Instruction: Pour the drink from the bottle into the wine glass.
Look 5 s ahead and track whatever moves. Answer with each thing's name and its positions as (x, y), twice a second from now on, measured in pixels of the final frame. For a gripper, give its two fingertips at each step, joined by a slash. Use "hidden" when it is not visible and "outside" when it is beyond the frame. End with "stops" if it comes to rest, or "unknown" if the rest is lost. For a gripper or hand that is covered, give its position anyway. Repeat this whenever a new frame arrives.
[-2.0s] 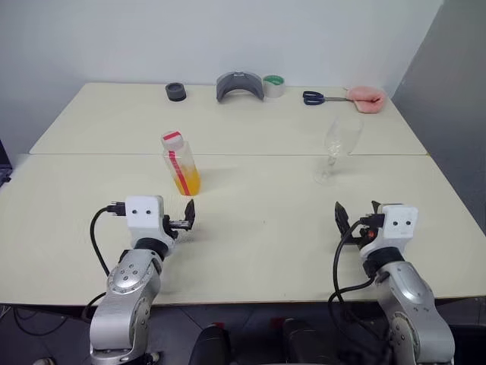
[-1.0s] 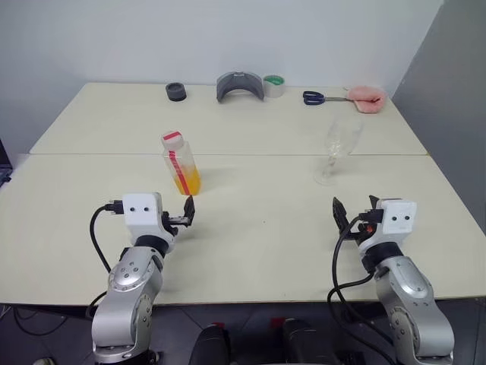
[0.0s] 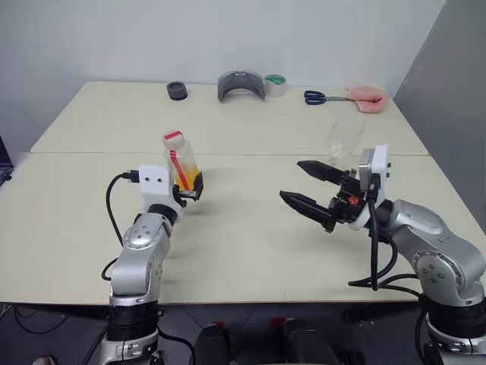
clear bottle with red stripe: (181, 166) (181, 166) (181, 166) (190, 166) (211, 166) (240, 168) (258, 170) (269, 170) stops
white bottle cap with red stripe: (172, 139) (172, 139) (172, 139) (182, 139) (207, 139) (240, 140) (259, 141) (271, 142) stops
left gripper: (162, 172)/(201, 171) (165, 160)/(204, 160) (168, 153)/(207, 152) (178, 151)/(214, 151) (201, 149)/(229, 153) (234, 149)/(256, 156) (255, 153)/(275, 163) (267, 155)/(286, 167) stops
right gripper: (279, 192)/(297, 163) (277, 190)/(296, 162) (278, 187)/(298, 160) (278, 180)/(299, 153) (278, 163)/(301, 137) (275, 143)/(299, 120) (266, 145)/(289, 123) (261, 145)/(281, 126) (259, 146)/(277, 127) (257, 148)/(273, 127) (256, 149)/(273, 128)

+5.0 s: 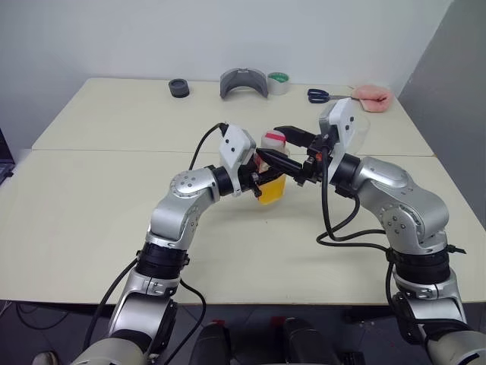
clear bottle with red stripe: (271, 170) (273, 170) (268, 187) (266, 192) (268, 185) (275, 180) (276, 178) (277, 177) (277, 177) (276, 176) (263, 202)
white bottle cap with red stripe: (274, 141) (275, 141) (272, 155) (268, 159) (270, 154) (278, 148) (279, 147) (280, 145) (280, 145) (281, 143) (268, 168)
left gripper: (269, 155)/(288, 167) (273, 154)/(293, 163) (280, 169)/(291, 185) (281, 174)/(290, 192) (276, 166)/(290, 182) (279, 163)/(295, 177) (279, 162)/(295, 175) (279, 160)/(296, 174) (279, 160)/(296, 174) (279, 159)/(296, 173) (279, 184)/(289, 205)
right gripper: (256, 149)/(273, 128) (260, 138)/(273, 125) (259, 158)/(263, 139) (266, 164)/(271, 137) (268, 154)/(289, 125) (255, 144)/(283, 123) (259, 145)/(279, 128) (256, 147)/(279, 126) (255, 141)/(278, 123) (259, 141)/(275, 127) (251, 175)/(249, 148)

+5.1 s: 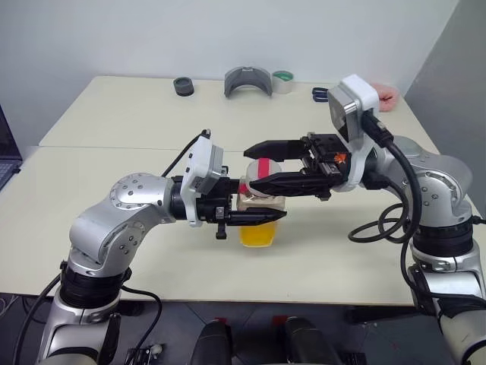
clear bottle with red stripe: (260, 208) (261, 192) (268, 180) (270, 177) (270, 176) (270, 175) (269, 176) (267, 185) (261, 195) (258, 187) (260, 171)
white bottle cap with red stripe: (264, 174) (262, 161) (270, 148) (271, 144) (272, 143) (272, 142) (273, 142) (274, 146) (305, 119) (334, 162) (344, 220)
left gripper: (279, 190)/(287, 214) (270, 172)/(284, 189) (274, 161)/(290, 176) (274, 159)/(291, 173) (275, 158)/(291, 172) (275, 157)/(292, 170) (276, 158)/(292, 172) (279, 167)/(291, 183) (277, 177)/(286, 196) (271, 168)/(283, 185) (267, 152)/(283, 166)
right gripper: (249, 184)/(243, 154) (277, 169)/(294, 136) (254, 147)/(283, 120) (256, 154)/(283, 125) (257, 149)/(279, 125) (258, 145)/(275, 126) (260, 144)/(272, 127) (263, 152)/(269, 131) (293, 126)/(301, 105) (320, 163)/(334, 152) (326, 208)/(352, 203)

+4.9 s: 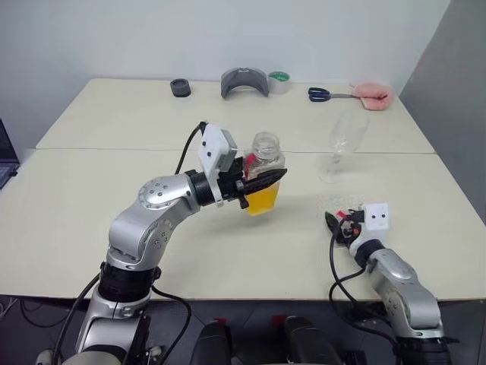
clear bottle with red stripe: (264, 174) (245, 160) (191, 143) (175, 149) (174, 152) (174, 152) (172, 152) (168, 153) stops
wine glass: (343, 147) (343, 147) (348, 148) (350, 148) (350, 148) (350, 148) (349, 148) (346, 147) (345, 147) (338, 143) (282, 159)
left gripper: (273, 154)/(288, 170) (245, 142)/(265, 152) (180, 125)/(205, 128) (162, 132)/(187, 132) (154, 147)/(188, 148) (176, 181)/(209, 190) (222, 196)/(245, 220) (234, 179)/(254, 207) (236, 178)/(257, 206) (230, 179)/(252, 205) (193, 213)/(223, 229)
right gripper: (326, 212)/(350, 209) (327, 191)/(358, 176) (286, 187)/(308, 160) (267, 186)/(286, 153) (271, 190)/(292, 162) (295, 200)/(319, 182) (322, 190)/(351, 183) (325, 169)/(356, 165) (328, 162)/(344, 160) (320, 158)/(331, 156) (269, 179)/(278, 175)

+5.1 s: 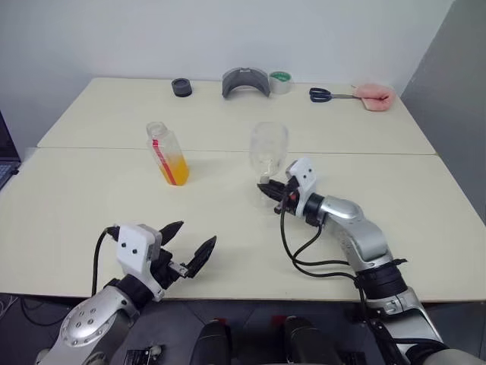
clear bottle with red stripe: (167, 154) (167, 154) (167, 154) (167, 154) (167, 154) (167, 154) (167, 154) (172, 140) (183, 104) (213, 94) (226, 94)
wine glass: (268, 163) (259, 159) (260, 160) (262, 161) (262, 161) (262, 161) (264, 161) (267, 161) stops
left gripper: (184, 221)/(216, 236) (178, 217)/(212, 233) (162, 195)/(198, 206) (143, 174)/(180, 180) (132, 160)/(169, 167) (134, 147)/(169, 155) (149, 141)/(183, 148) (164, 126)/(191, 132) (178, 95)/(203, 101) (221, 81)/(235, 100) (236, 77)/(240, 100)
right gripper: (257, 184)/(265, 179) (254, 177)/(263, 173) (268, 198)/(279, 180) (281, 217)/(293, 186) (270, 212)/(282, 173) (268, 209)/(280, 171) (269, 202)/(283, 164) (277, 192)/(295, 156) (295, 171)/(318, 142) (321, 187)/(347, 160) (314, 192)/(340, 164)

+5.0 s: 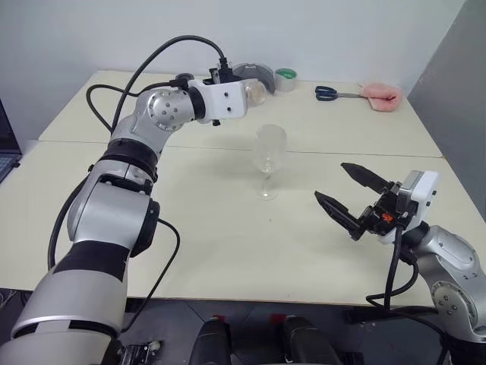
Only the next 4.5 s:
clear bottle with red stripe: (226, 94) (235, 99) (239, 99) (239, 95) (238, 92) (237, 89) (236, 87) (236, 87) (227, 87) (184, 130)
left gripper: (236, 77)/(240, 100) (254, 88)/(243, 106) (257, 90)/(243, 106) (256, 86)/(242, 103) (255, 82)/(241, 99) (254, 79)/(240, 97) (254, 78)/(239, 95) (255, 76)/(241, 95) (238, 73)/(240, 90) (174, 118)/(198, 122)
right gripper: (314, 192)/(340, 164) (310, 194)/(336, 167) (308, 195)/(334, 167) (307, 195)/(332, 167) (305, 195)/(331, 167) (306, 193)/(331, 166) (305, 192)/(331, 163) (305, 192)/(331, 163) (303, 193)/(329, 165) (294, 210)/(316, 180)

